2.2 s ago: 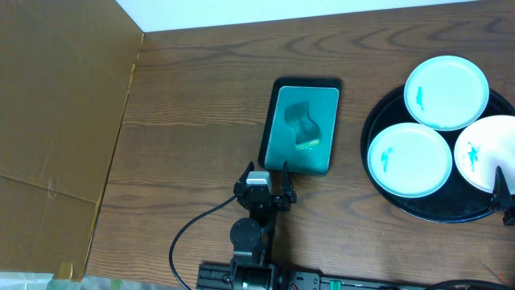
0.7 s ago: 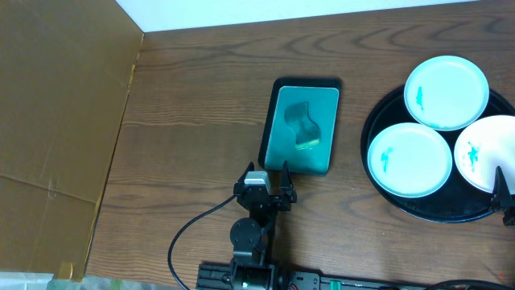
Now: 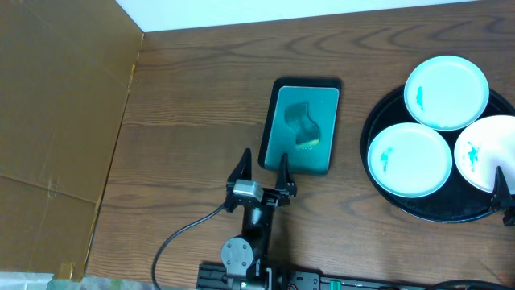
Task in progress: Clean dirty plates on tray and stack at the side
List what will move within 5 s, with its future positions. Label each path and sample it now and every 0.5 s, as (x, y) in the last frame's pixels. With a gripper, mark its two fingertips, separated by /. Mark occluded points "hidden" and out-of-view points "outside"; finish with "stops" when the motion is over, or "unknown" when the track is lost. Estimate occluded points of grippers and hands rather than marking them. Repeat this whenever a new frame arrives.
left gripper: (248, 148)/(285, 153) (255, 119)/(289, 119) (265, 104)/(297, 104) (275, 104)/(306, 101) (284, 114)/(316, 107) (285, 119)/(318, 111) (286, 123)/(317, 114) (288, 129)/(315, 121) (289, 140)/(321, 130) (291, 133)/(313, 127) (290, 126)/(311, 121)

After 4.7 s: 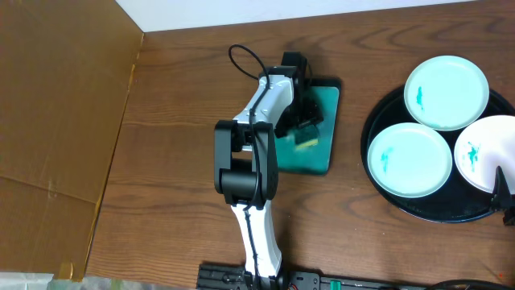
green and yellow sponge: (303, 126) (299, 120) (297, 122) (292, 116) (297, 126) (336, 132) (383, 143) (408, 157) stops
left gripper: (290, 130)/(315, 124) (290, 122)/(307, 118) (288, 124)/(305, 120) (284, 117)/(301, 114) (288, 126)/(305, 123) (328, 130)/(345, 130) (374, 139)/(392, 145) (388, 146)/(412, 152) (343, 124)/(374, 126) (296, 110)/(327, 106) (296, 110)/(327, 106)
right gripper: (498, 166)/(513, 168) (498, 166)/(513, 168) (498, 166)/(513, 168) (498, 166)/(513, 168) (498, 166)/(513, 168) (498, 166)/(513, 168) (498, 166)/(513, 168) (498, 166)/(513, 168) (499, 166)/(513, 167) (502, 155)/(513, 156) (488, 147)/(484, 132)

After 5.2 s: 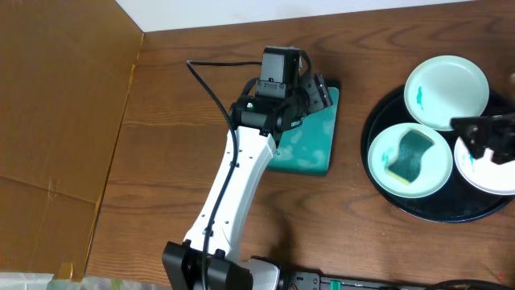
left gripper: (296, 110)/(327, 106) (296, 110)/(327, 106) (296, 110)/(327, 106) (296, 110)/(327, 106) (302, 112)/(333, 110) (329, 122)/(360, 126) (357, 136)/(384, 143) (380, 148)/(406, 160) (391, 152)/(415, 164) stops
right gripper: (470, 153)/(452, 123) (441, 174)/(447, 156) (434, 172)/(441, 160) (432, 168)/(439, 164) (436, 162)/(439, 162) (441, 158)/(443, 158) stops

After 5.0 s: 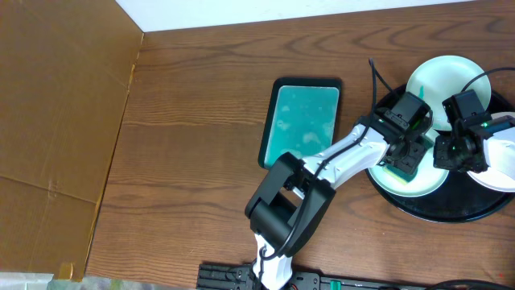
green and yellow sponge: (408, 156) (405, 153) (390, 140) (388, 146) (388, 150) (392, 151) (395, 151) (393, 151) (391, 151) (389, 151) (394, 145)
white plate: (505, 151) (501, 158) (501, 159) stops
left gripper: (394, 153)/(416, 164) (396, 151)/(413, 159) (381, 139)/(398, 144) (380, 143)/(398, 147) (379, 148)/(397, 152) (383, 149)/(401, 155) (387, 150)/(404, 156) (385, 150)/(403, 156) (383, 150)/(401, 156) (381, 150)/(400, 156) (385, 144)/(403, 149)

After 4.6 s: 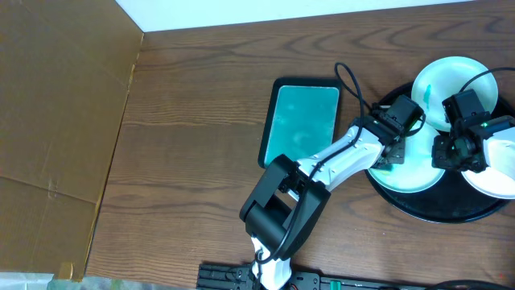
green and yellow sponge: (389, 151) (396, 143) (392, 143) (373, 134) (328, 113) (287, 110) (285, 110) (282, 110) stops
mint green plate: (405, 155) (404, 154) (403, 153) (403, 153) (406, 150) (411, 137) (414, 116) (414, 103) (410, 105) (429, 93) (461, 72)
left gripper: (381, 150)/(399, 156) (387, 142)/(405, 147) (383, 142)/(401, 147) (365, 132)/(383, 137) (320, 111)/(338, 114) (279, 109)/(298, 110) (277, 109)/(296, 110) (274, 109)/(293, 110) stops
right gripper: (436, 157)/(439, 157) (436, 157)/(438, 157) (435, 157)/(438, 157) (435, 157)/(438, 157) (438, 153)/(441, 153) (440, 138)/(443, 138) (435, 111)/(438, 113) (429, 93)/(433, 96) (427, 94)/(430, 97) (457, 94)/(460, 97) (501, 85)/(504, 88)

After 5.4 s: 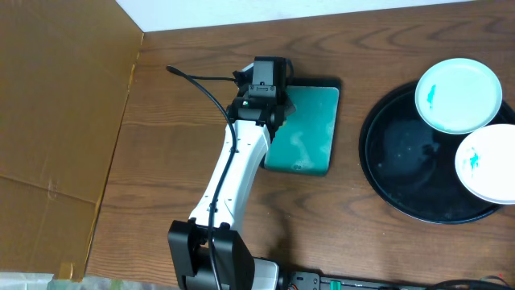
green and yellow sponge: (279, 110) (279, 110) (279, 110) (279, 110) (279, 110) (279, 110) (279, 110) (279, 110) (295, 110) (336, 108) (376, 106)
mint green plate: (459, 96) (459, 96) (459, 96) (459, 96) (459, 96) (459, 96) (451, 97) (444, 98) (436, 104) (427, 116) (418, 128)
left gripper: (271, 109)/(290, 110) (271, 109)/(290, 110) (271, 109)/(290, 110) (271, 109)/(290, 110) (271, 109)/(290, 110) (271, 109)/(290, 110) (271, 109)/(290, 110) (271, 109)/(290, 110) (287, 108)/(305, 109) (326, 107)/(344, 109) (366, 106)/(383, 109)
right gripper: outside outside outside outside outside (492, 83)/(498, 93) (487, 87)/(491, 95) (481, 92)/(484, 96) (473, 98)/(476, 101) (463, 108)/(466, 110) (453, 118)/(456, 120)

